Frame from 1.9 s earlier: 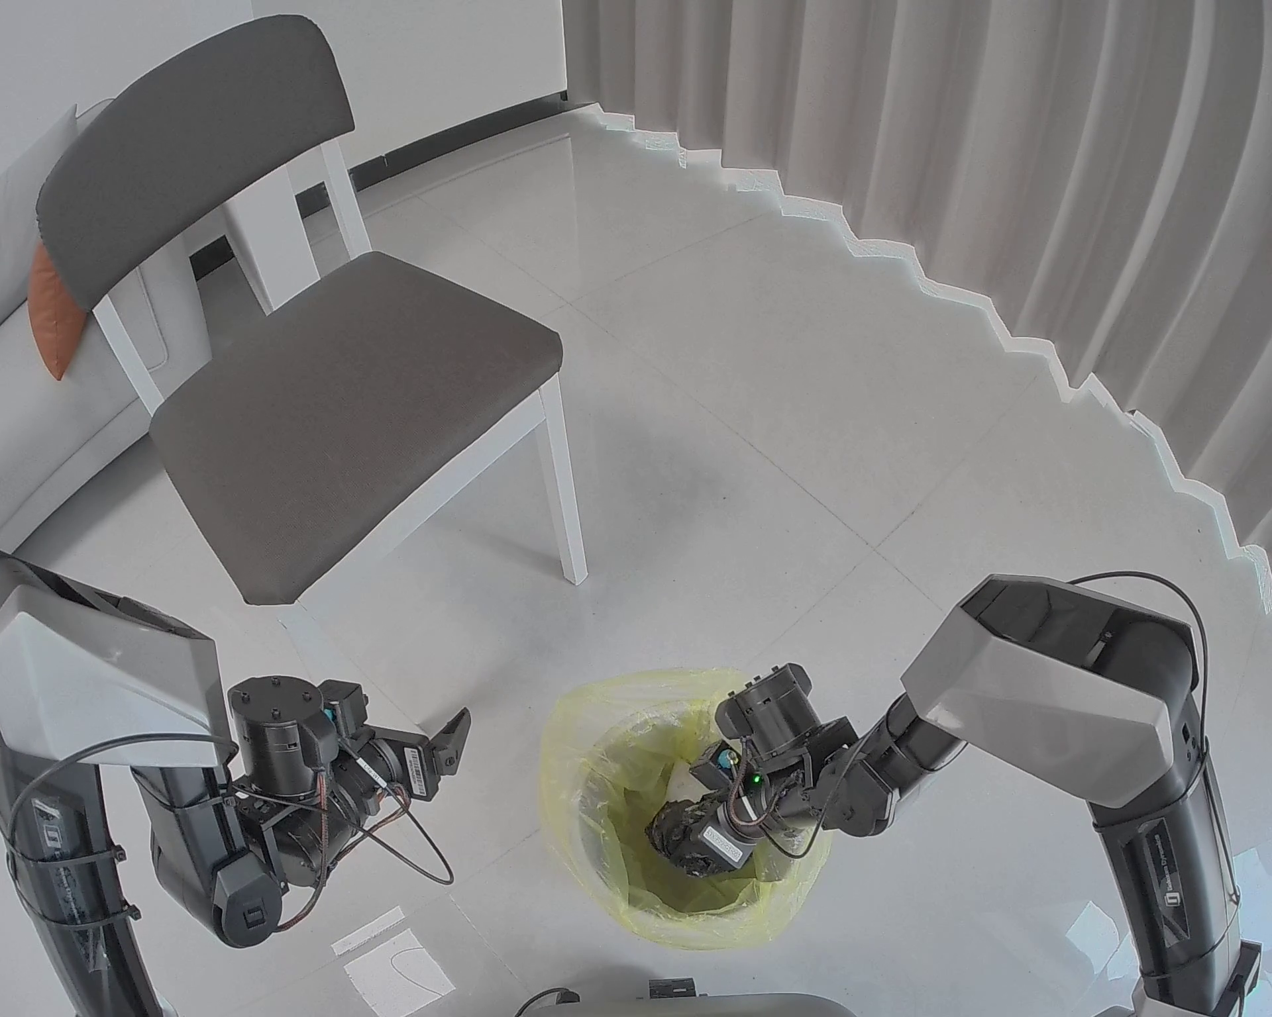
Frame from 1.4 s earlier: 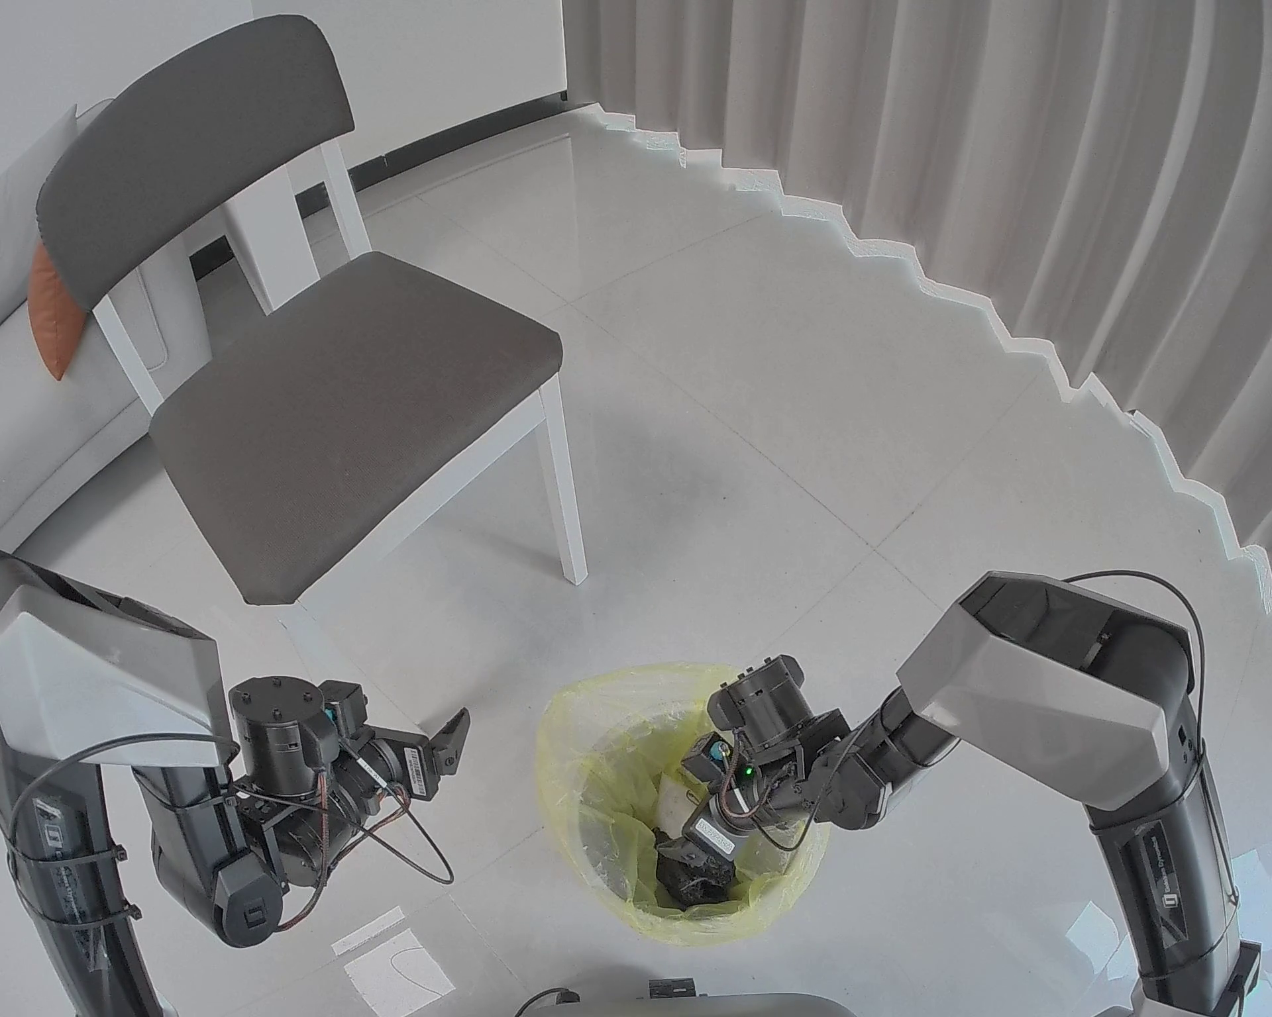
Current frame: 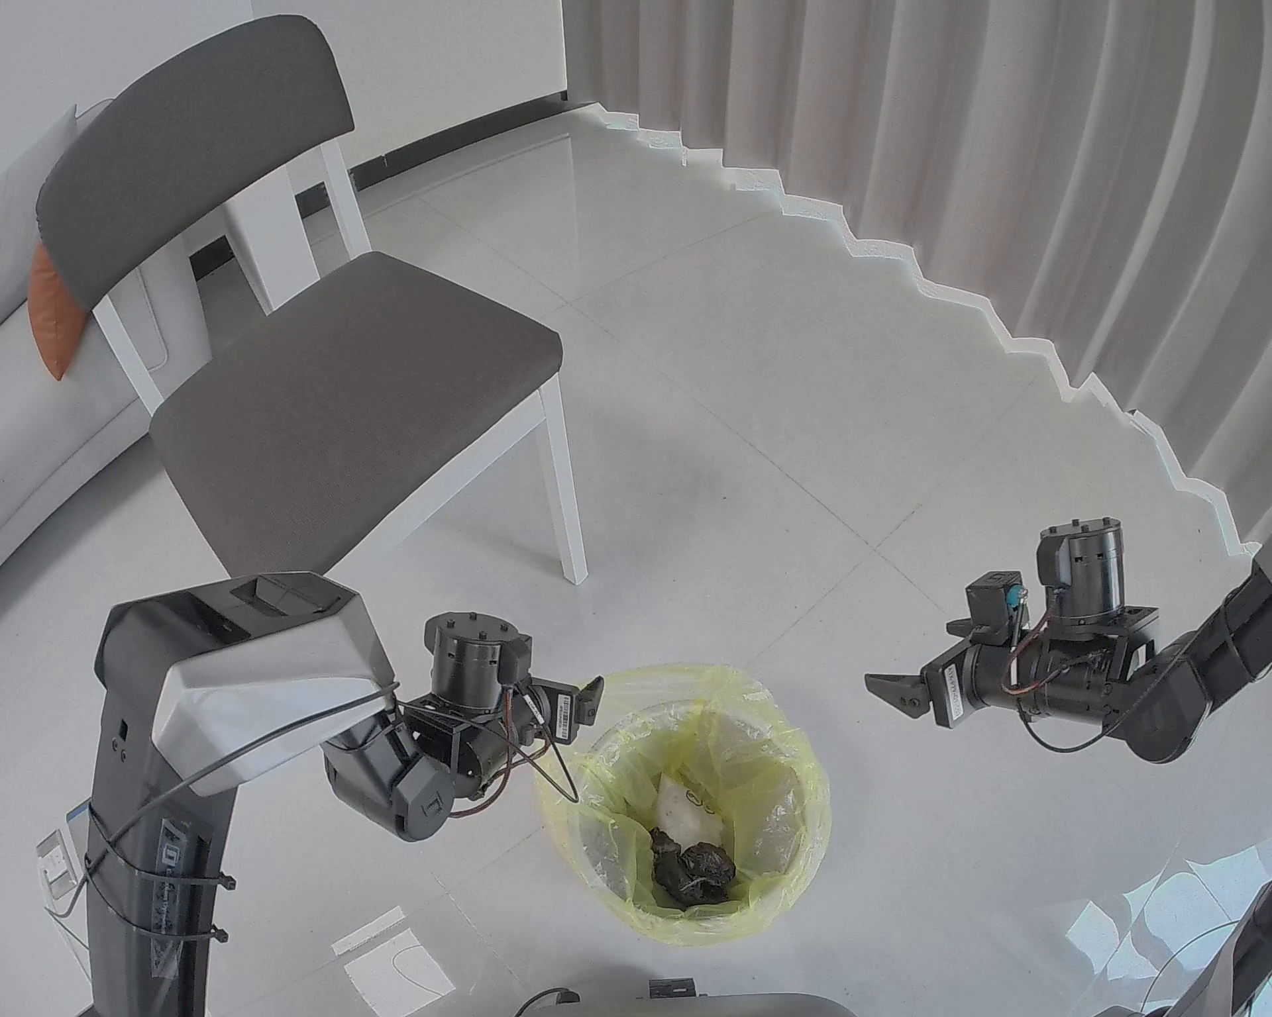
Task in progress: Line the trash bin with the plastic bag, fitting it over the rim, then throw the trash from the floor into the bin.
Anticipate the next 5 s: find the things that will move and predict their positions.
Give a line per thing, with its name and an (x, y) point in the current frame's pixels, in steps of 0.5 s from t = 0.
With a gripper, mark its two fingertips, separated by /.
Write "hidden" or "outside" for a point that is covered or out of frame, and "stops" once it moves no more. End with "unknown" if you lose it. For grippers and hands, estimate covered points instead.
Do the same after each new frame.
robot's left gripper: (510, 666)/(599, 686) (523, 676)/(606, 702) (503, 666)/(582, 694) (441, 649)/(522, 666) (405, 652)/(490, 668) (401, 657)/(487, 674) (406, 662)/(492, 680) (407, 666)/(493, 684) (400, 672)/(486, 690) (404, 679)/(491, 697) (482, 670)/(568, 691)
robot's right gripper: (869, 677)/(947, 630) (903, 658)/(980, 615) (923, 653)/(999, 609) (871, 678)/(947, 633) (804, 741)/(875, 694) (798, 762)/(867, 714) (823, 752)/(890, 702) (816, 728)/(884, 679) (786, 695)/(852, 652) (780, 723)/(840, 680) (859, 682)/(922, 643)

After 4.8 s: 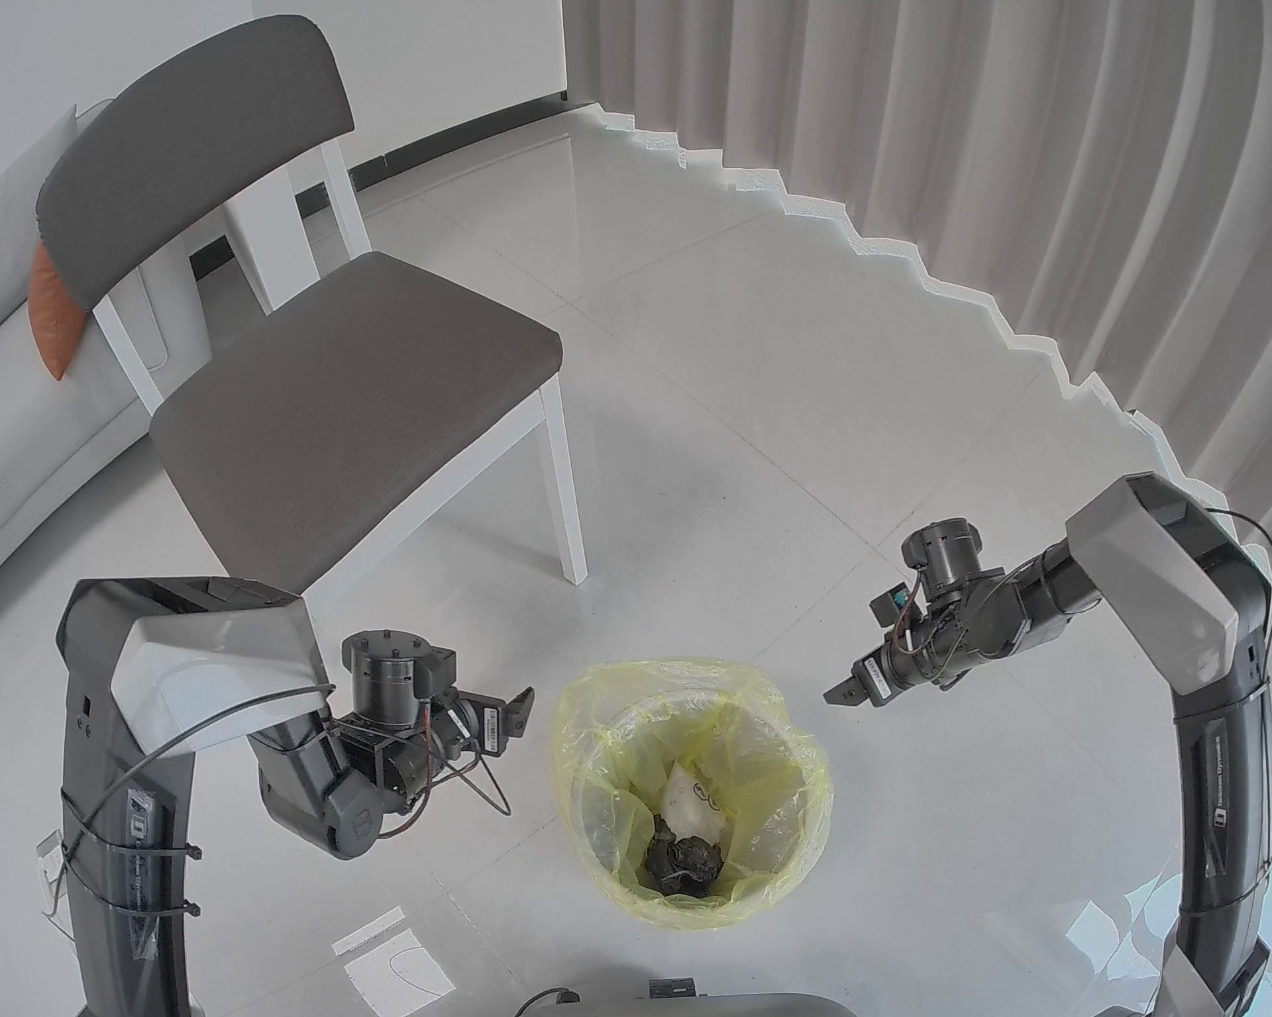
robot's left gripper: (444, 678)/(530, 698) (517, 684)/(602, 707) (524, 695)/(605, 717) (479, 653)/(559, 665) (419, 655)/(502, 665) (400, 644)/(486, 653) (392, 649)/(479, 659) (394, 651)/(482, 661) (425, 634)/(517, 653) (358, 617)/(465, 653) (152, 668)/(241, 719)
robot's right gripper: (829, 693)/(891, 653) (879, 669)/(943, 628) (886, 672)/(950, 627) (884, 661)/(948, 615) (793, 644)/(860, 600) (755, 673)/(818, 627) (749, 695)/(808, 651) (775, 697)/(832, 656) (902, 611)/(967, 573) (1028, 606)/(1104, 566) (1176, 699)/(1242, 647)

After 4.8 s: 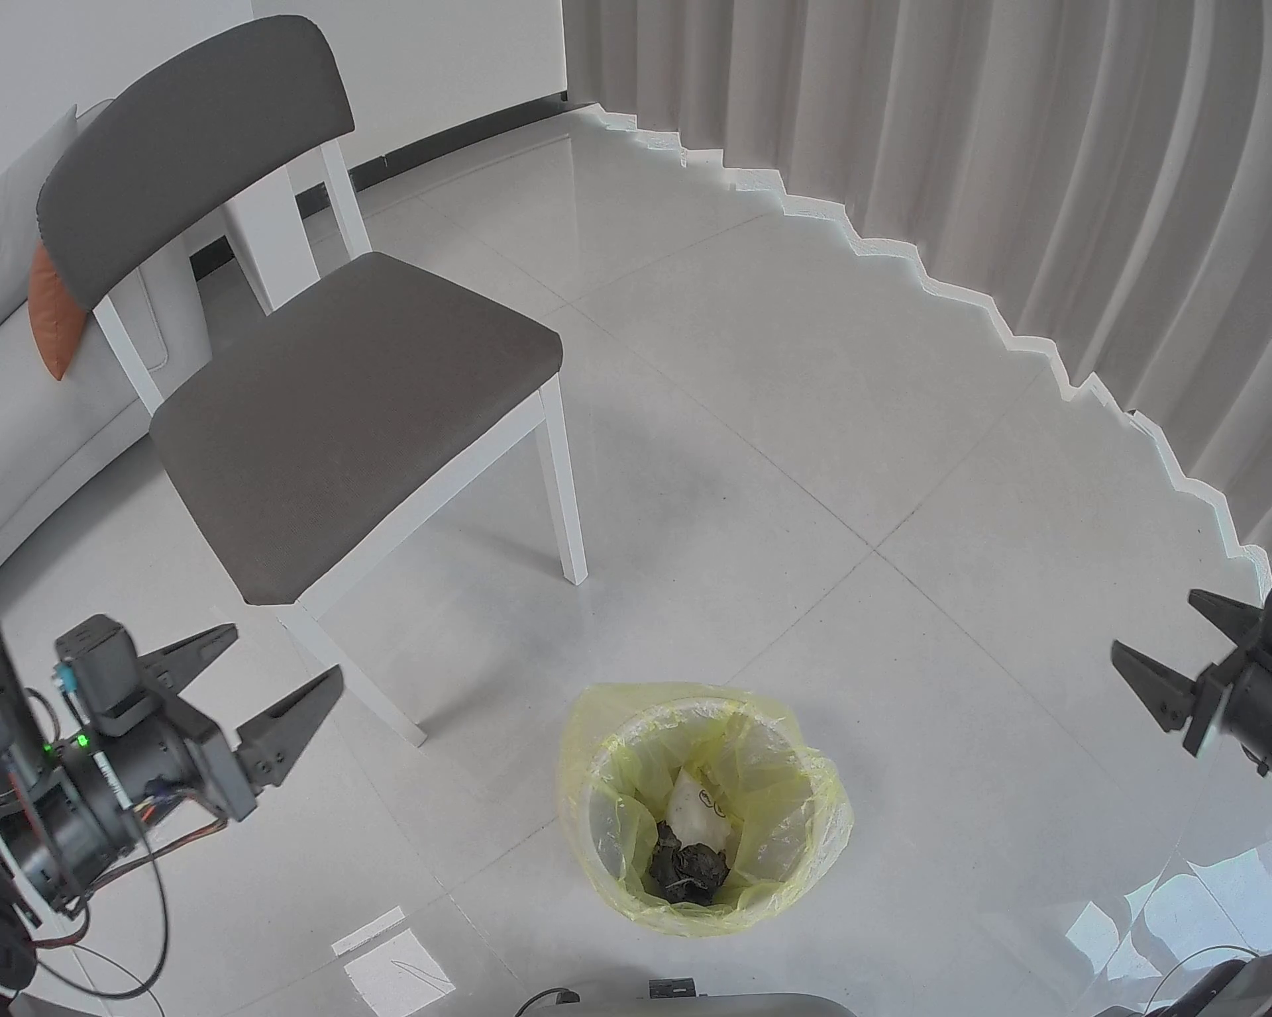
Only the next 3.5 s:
robot's left gripper: (240, 638)/(341, 685) (75, 745)/(147, 802) (44, 835)/(120, 872) (50, 852)/(132, 882) (64, 853)/(153, 898) stops
robot's right gripper: (1119, 644)/(1192, 598) (1210, 803)/(1269, 740) (1204, 850)/(1268, 791) (1205, 850)/outside (1212, 842)/outside (1225, 828)/outside (1207, 846)/(1267, 810) (1200, 854)/(1264, 809)

